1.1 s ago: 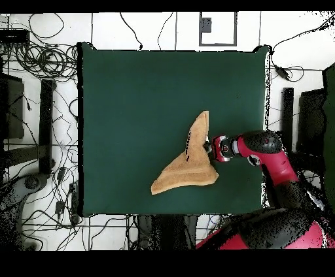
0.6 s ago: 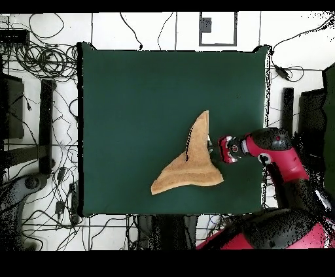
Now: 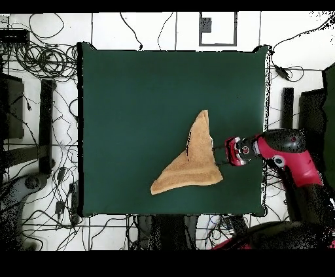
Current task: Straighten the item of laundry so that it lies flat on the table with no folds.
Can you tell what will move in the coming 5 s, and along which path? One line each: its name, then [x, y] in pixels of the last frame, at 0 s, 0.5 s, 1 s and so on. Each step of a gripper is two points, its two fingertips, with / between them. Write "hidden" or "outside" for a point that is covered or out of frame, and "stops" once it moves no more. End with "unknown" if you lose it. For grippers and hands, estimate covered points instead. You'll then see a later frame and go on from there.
orange towel: [192, 162] [192, 162] [192, 162] [192, 162] [192, 162] [192, 162] [192, 162] [192, 162] [190, 161] [185, 158] [179, 151]
gripper: [216, 151]/[218, 161] [216, 147]/[218, 158] [213, 149]/[214, 159] [212, 154]/[213, 164] [206, 156]/[207, 166] [197, 159]/[198, 169] [196, 159]/[197, 168] [194, 156]/[196, 166] [193, 158]/[194, 162] [187, 157]/[187, 157] [173, 148]/[173, 148]

